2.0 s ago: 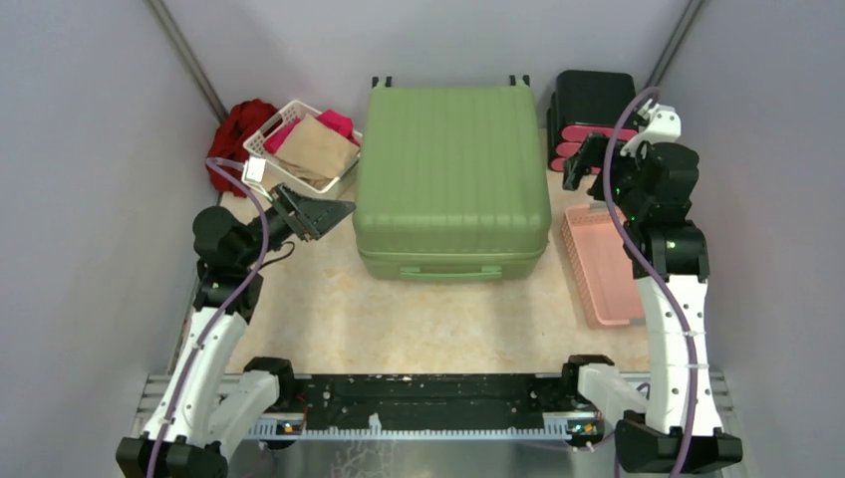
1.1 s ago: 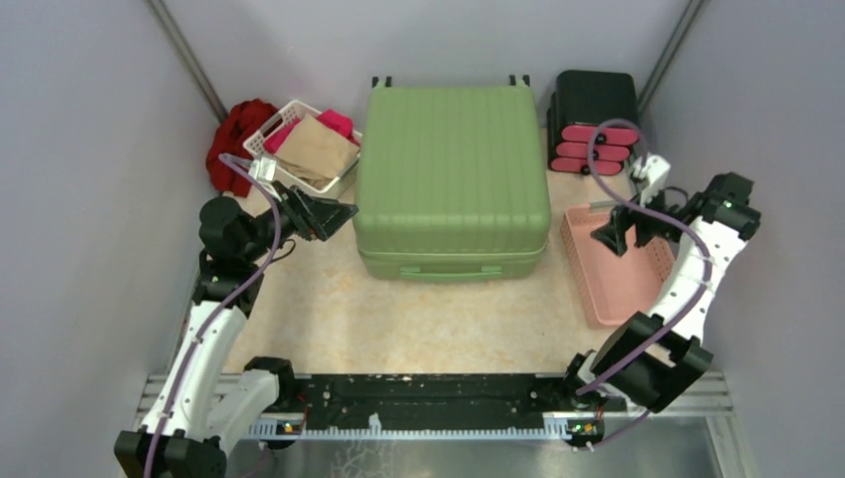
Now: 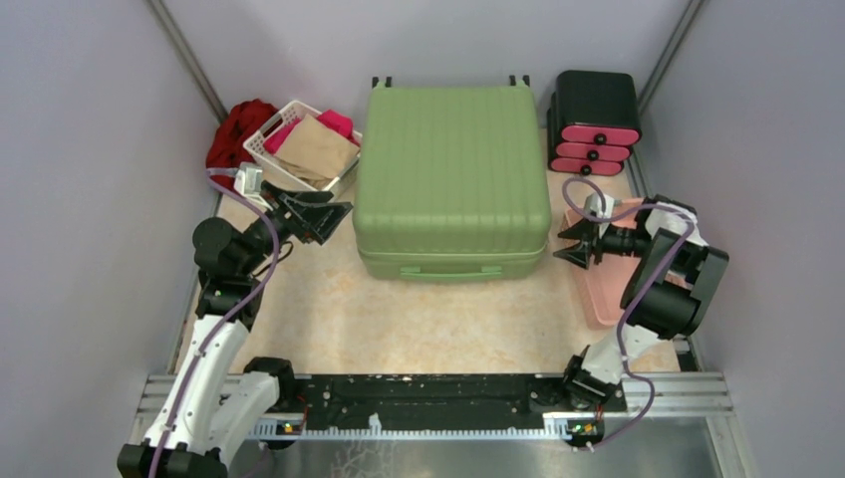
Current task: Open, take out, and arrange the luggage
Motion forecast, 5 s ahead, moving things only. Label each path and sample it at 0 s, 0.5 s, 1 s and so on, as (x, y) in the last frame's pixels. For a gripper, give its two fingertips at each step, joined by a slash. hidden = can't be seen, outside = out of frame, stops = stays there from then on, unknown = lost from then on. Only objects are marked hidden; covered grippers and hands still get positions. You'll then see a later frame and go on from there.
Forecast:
robot's left gripper: (332, 193)/(350, 203) (327, 193)/(349, 203) (327, 194)/(349, 204) (328, 197)/(349, 206) (327, 204)/(346, 206) (330, 213)/(344, 212) (341, 219)/(353, 218) (347, 220)/(358, 219) (347, 219)/(358, 218) (347, 219)/(358, 217) (353, 224)/(364, 222)
robot's right gripper: (553, 253)/(557, 238) (544, 252)/(546, 240) (541, 249)/(542, 243) (542, 247)/(542, 247) (549, 251)/(549, 250) (549, 255)/(549, 255) (547, 260)/(548, 260) (540, 263)/(540, 263) (534, 269)/(534, 269) (529, 278)/(529, 277) (510, 282)/(510, 282)

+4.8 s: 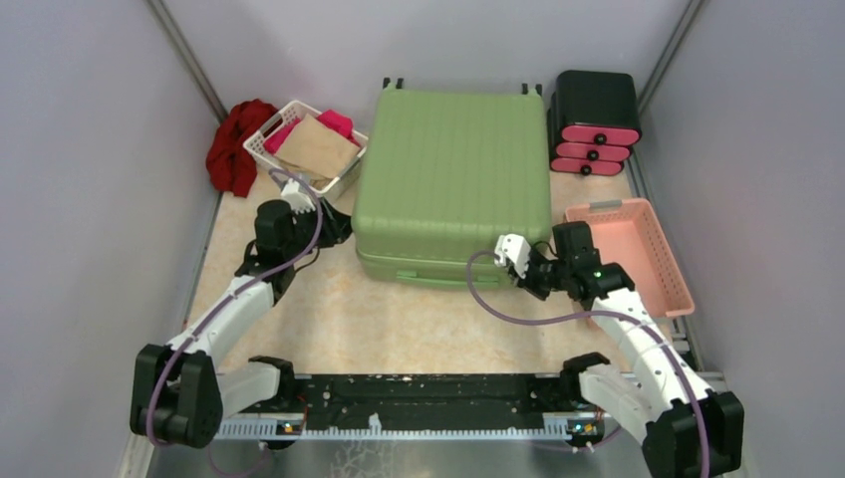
robot's left gripper: (351, 222)/(362, 221) (357, 228)/(368, 226) (357, 230)/(367, 228) (359, 233)/(369, 232) (362, 234)/(371, 234) (363, 234)/(371, 233) (362, 235)/(369, 234) (350, 240)/(365, 241) (356, 266)/(372, 270) (348, 260)/(369, 266) (346, 254)/(367, 264)
robot's right gripper: (512, 282)/(512, 282) (504, 283)/(504, 283) (481, 283)/(481, 283) (452, 280)/(452, 280) (412, 281)/(413, 280) (381, 280)/(381, 280) (356, 280)/(360, 275) (380, 313)/(379, 289) (466, 321)/(455, 297) (472, 304)/(469, 281) (470, 298)/(469, 279)

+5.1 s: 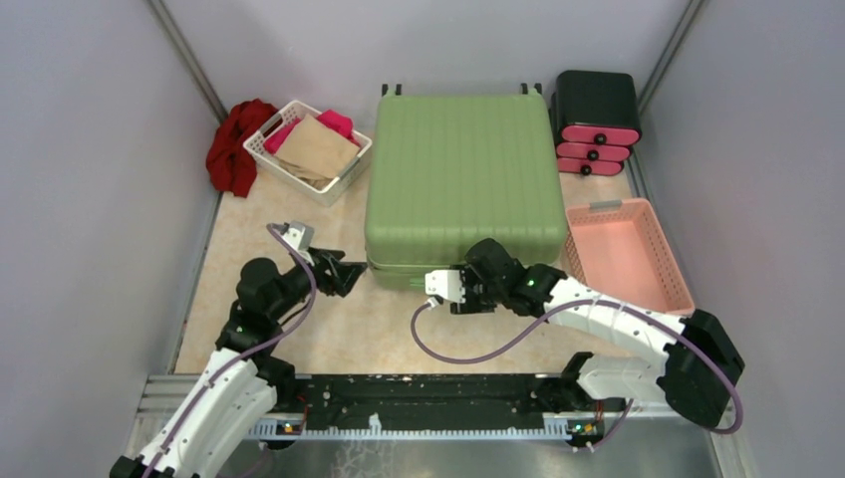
green hard-shell suitcase: (465, 190) (467, 190) (479, 193) stops
robot's left gripper: (346, 253)/(367, 264) (357, 258)/(375, 275) (377, 277)/(386, 293) (386, 288)/(394, 298) (396, 287)/(398, 294) (397, 292)/(398, 296) (397, 289)/(398, 293) (400, 293)/(402, 297) (402, 291)/(404, 293) (397, 290)/(397, 290) (391, 286)/(391, 286)
robot's right gripper: (469, 297)/(469, 279) (473, 287)/(473, 285) (496, 290)/(496, 289) stops

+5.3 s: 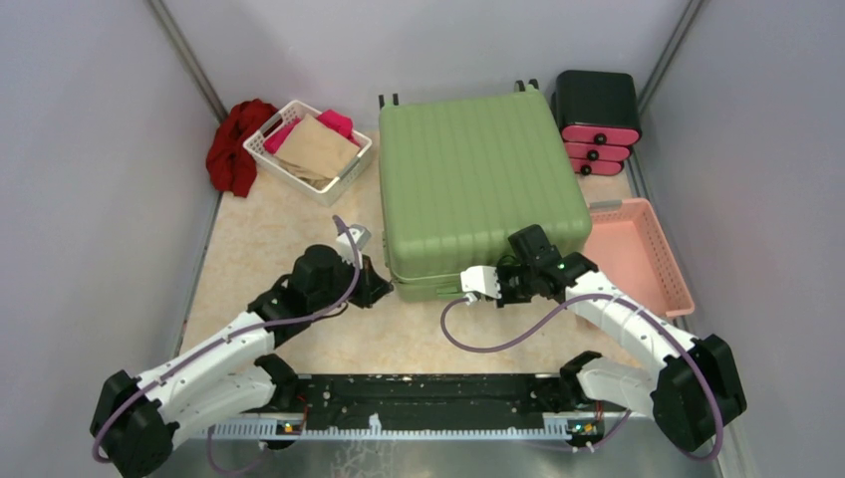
robot's left gripper: (391, 285)/(391, 285) (384, 277)/(384, 277) (379, 260)/(379, 260) (373, 231)/(373, 231) (371, 198)/(371, 198) (371, 171)/(371, 171) (373, 153)/(373, 153) (377, 146)/(377, 146) (379, 144)/(380, 144) (333, 132)/(357, 133) (319, 141)/(343, 137)
robot's right gripper: (499, 291)/(499, 290) (499, 291)/(498, 290) (498, 291)/(498, 290) (498, 291)/(498, 290) (498, 292)/(498, 291) (498, 292)/(498, 291) (498, 292)/(498, 291) (498, 292)/(498, 291) (497, 292)/(497, 291) (498, 297)/(498, 289) (508, 317)/(506, 285)

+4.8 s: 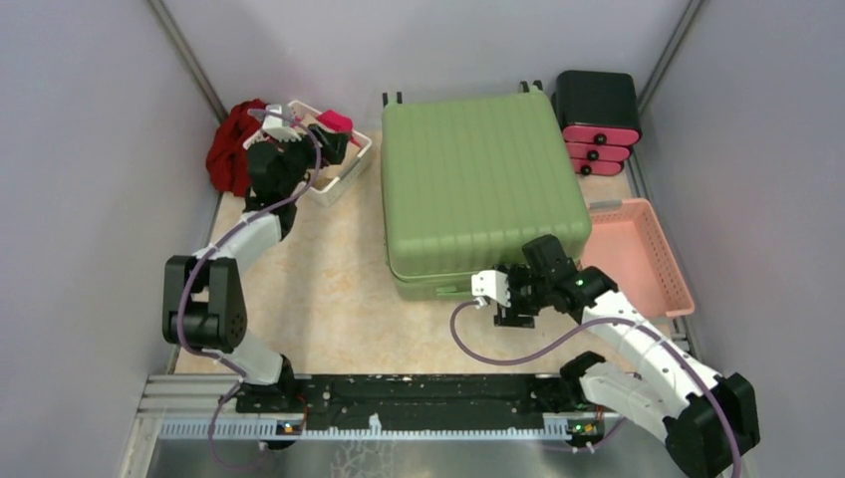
green hard-shell suitcase: (483, 194) (483, 194) (483, 194) (483, 194) (483, 194) (477, 202) (469, 212) (458, 221) (438, 221) (425, 205) (427, 203)
robot's left gripper: (318, 134)/(346, 132) (331, 132)/(348, 125) (361, 124)/(364, 107) (381, 116)/(381, 97) (395, 105)/(394, 93) (384, 113)/(383, 100) (352, 143)/(350, 132) (330, 183)/(329, 171) (297, 219)/(303, 208) (299, 233)/(306, 221) (299, 237)/(311, 229)
robot's right gripper: (504, 317)/(503, 288) (514, 323)/(508, 288) (506, 310)/(506, 275) (506, 309)/(508, 275) (506, 309)/(509, 275) (517, 280)/(524, 264) (538, 263)/(539, 262) (549, 258)/(550, 258) (534, 237)/(534, 236) (524, 191)/(525, 191) (526, 221)/(538, 200)

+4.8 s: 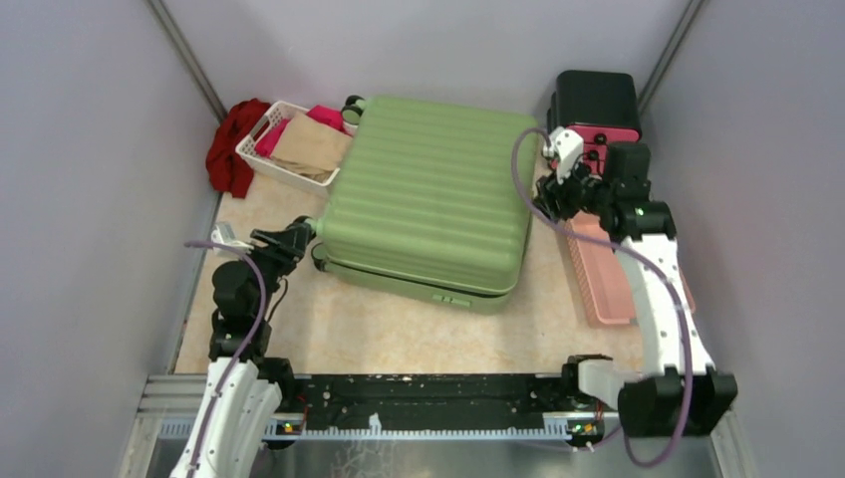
green hard-shell suitcase: (426, 203) (428, 202) (430, 201) (436, 199) (472, 193) (488, 192) stops
robot's left gripper: (300, 236)/(310, 225) (279, 235)/(302, 232) (296, 196)/(299, 195) (341, 198)/(344, 199) (385, 216)/(388, 217) (404, 223)/(412, 227) (355, 215)/(381, 230) (350, 252)/(372, 269) (361, 281)/(378, 291) (370, 283)/(383, 294) (383, 285)/(394, 298)
robot's right gripper: (532, 201)/(546, 187) (485, 299)/(482, 276) (486, 307)/(486, 293) (493, 293)/(496, 282) (524, 261)/(531, 252) (524, 260)/(532, 249) (511, 286)/(515, 256) (479, 280)/(470, 240) (400, 272)/(385, 234) (402, 276)/(392, 247) (404, 274)/(398, 257)

